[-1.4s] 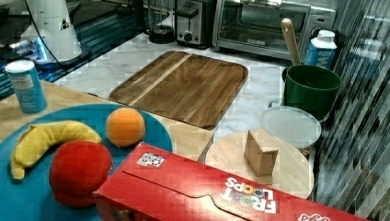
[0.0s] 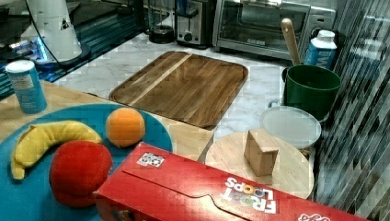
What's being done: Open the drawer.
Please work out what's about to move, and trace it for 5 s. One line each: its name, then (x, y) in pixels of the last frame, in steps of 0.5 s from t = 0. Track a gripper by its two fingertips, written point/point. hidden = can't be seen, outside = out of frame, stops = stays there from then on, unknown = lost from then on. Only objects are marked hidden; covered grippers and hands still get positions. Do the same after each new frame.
robot gripper: outside (142, 45)/(169, 36) (140, 57)/(166, 47) (137, 72)/(163, 61) (135, 90)/(160, 77) (134, 107)/(158, 91) (133, 116)/(159, 99) (133, 120)/(159, 104) (133, 121)/(160, 106) (134, 123)/(160, 108) (140, 117)/(166, 103)

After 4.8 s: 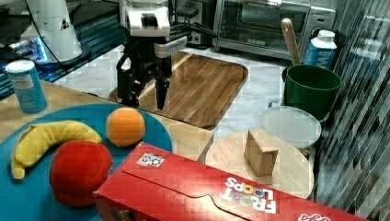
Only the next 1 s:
robot gripper: (134, 124)/(160, 109) (150, 108)/(174, 94) (160, 98)/(182, 84)

